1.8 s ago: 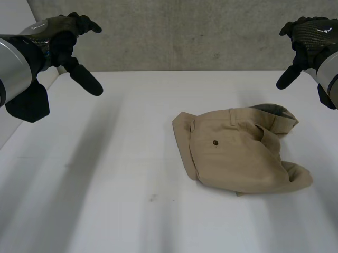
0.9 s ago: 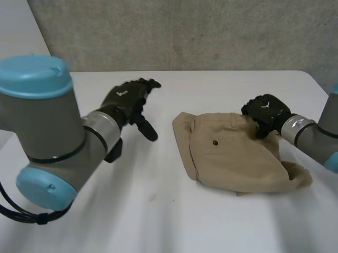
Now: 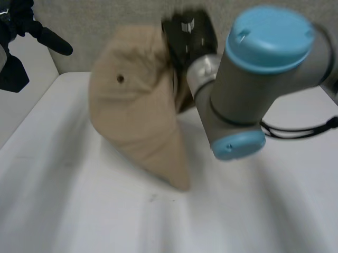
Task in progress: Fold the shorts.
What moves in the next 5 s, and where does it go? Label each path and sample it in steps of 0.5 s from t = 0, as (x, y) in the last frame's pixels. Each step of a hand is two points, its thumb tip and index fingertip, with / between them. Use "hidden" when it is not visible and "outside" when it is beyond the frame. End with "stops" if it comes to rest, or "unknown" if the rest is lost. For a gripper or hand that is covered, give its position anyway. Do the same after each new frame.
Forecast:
khaki shorts: (145, 100) (167, 134) (175, 148) (175, 143) (175, 142) (174, 145) (172, 148) (165, 115) (162, 107) (170, 136) (170, 137)
left robot hand: (70, 52)/(55, 0) (122, 131)/(116, 76) (150, 186)/(144, 134) (145, 163)/(142, 109) (139, 147)/(138, 97) (140, 163)/(137, 127) (141, 179)/(136, 156) (100, 96)/(102, 81) (80, 35)/(87, 20) (122, 62)/(123, 16) (127, 132)/(131, 88)
right robot hand: (177, 71)/(166, 40) (219, 114)/(192, 79) (222, 136)/(197, 112) (226, 118)/(211, 103) (233, 110)/(222, 94) (231, 120)/(220, 104) (229, 130)/(218, 114) (258, 75)/(251, 58) (273, 43)/(266, 22) (230, 82)/(222, 40) (252, 131)/(244, 106)

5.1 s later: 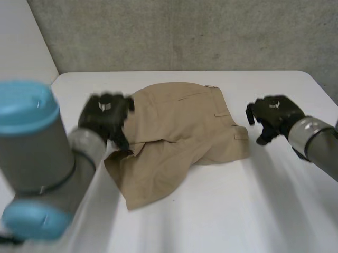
khaki shorts: (170, 137) (169, 135) (168, 133) (167, 131) (166, 130) (167, 131) (170, 133) (171, 134) (171, 134) (177, 151) (177, 168)
left robot hand: (127, 149)/(132, 108) (129, 176)/(135, 139) (132, 203)/(139, 170) (111, 177)/(114, 156) (103, 165)/(106, 150) (108, 169)/(110, 122) (127, 196)/(136, 175) (113, 196)/(125, 151) (125, 190)/(127, 161) (108, 204)/(119, 177) (109, 208)/(130, 165)
right robot hand: (259, 142)/(251, 123) (246, 148)/(239, 130) (232, 153)/(227, 138) (231, 151)/(226, 138) (229, 149)/(224, 138) (237, 137)/(233, 127) (247, 143)/(243, 134) (245, 151)/(240, 141) (245, 153)/(239, 143) (263, 175)/(245, 159) (270, 178)/(244, 151)

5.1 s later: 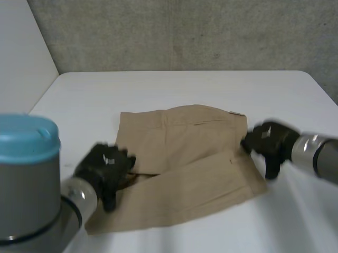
khaki shorts: (177, 171) (177, 172) (184, 163) (192, 153) (199, 144) (199, 144) (199, 144) (199, 144) (195, 154) (192, 165) (189, 168)
left robot hand: (110, 209)/(133, 161) (126, 125)/(136, 89) (131, 133)/(142, 99) (137, 140)/(147, 110) (142, 148)/(153, 121) (136, 204)/(151, 169) (131, 213)/(145, 178) (133, 198)/(143, 168) (119, 206)/(129, 179) (104, 214)/(115, 190) (106, 201)/(116, 180)
right robot hand: (270, 177)/(244, 148) (246, 122)/(238, 97) (249, 134)/(240, 108) (252, 145)/(242, 120) (255, 156)/(244, 131) (272, 176)/(259, 153) (270, 169)/(266, 160) (270, 169)/(266, 160) (275, 186)/(269, 177) (280, 202)/(273, 194) (277, 207)/(260, 188)

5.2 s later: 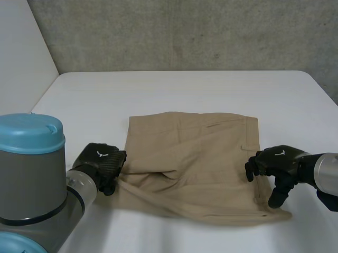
khaki shorts: (189, 168) (189, 167) (178, 130) (167, 94) (170, 103) (177, 137) (175, 160) (172, 179) stops
left robot hand: (111, 191)/(120, 170) (109, 184)/(116, 168) (103, 145)/(108, 128) (97, 107)/(99, 88) (100, 126)/(102, 108) (90, 169)/(97, 150) (99, 162)/(112, 130) (114, 148)/(130, 108) (121, 144)/(132, 117) (120, 145)/(129, 123) (114, 147)/(121, 127)
right robot hand: (273, 205)/(250, 179) (278, 230)/(251, 200) (264, 176)/(243, 150) (249, 122)/(234, 100) (232, 129)/(220, 110) (249, 168)/(237, 155) (259, 193)/(245, 180) (261, 212)/(246, 198) (254, 205)/(244, 193) stops

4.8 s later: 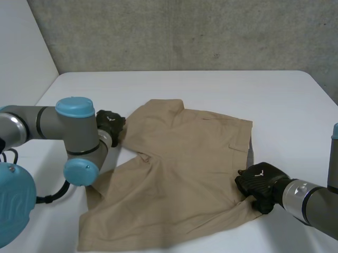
khaki shorts: (170, 179) (169, 179) (171, 170) (173, 161) (176, 143) (189, 126) (187, 129) (188, 129) (199, 134) (186, 133) (178, 136)
left robot hand: (116, 144)/(123, 126) (111, 150)/(118, 129) (104, 204)/(116, 174) (100, 232)/(115, 197) (111, 124)/(122, 101) (144, 98)/(150, 76) (137, 104)/(142, 61) (118, 159)/(123, 109) (120, 158)/(124, 107) (118, 112)/(118, 52) (138, 97)/(141, 40)
right robot hand: (254, 206)/(244, 193) (253, 207)/(243, 195) (251, 192)/(243, 178) (249, 174)/(244, 159) (256, 143)/(250, 126) (253, 109)/(250, 85) (251, 99)/(253, 55) (248, 160)/(243, 125) (276, 146)/(272, 129) (206, 150)/(188, 132) (187, 124)/(173, 88)

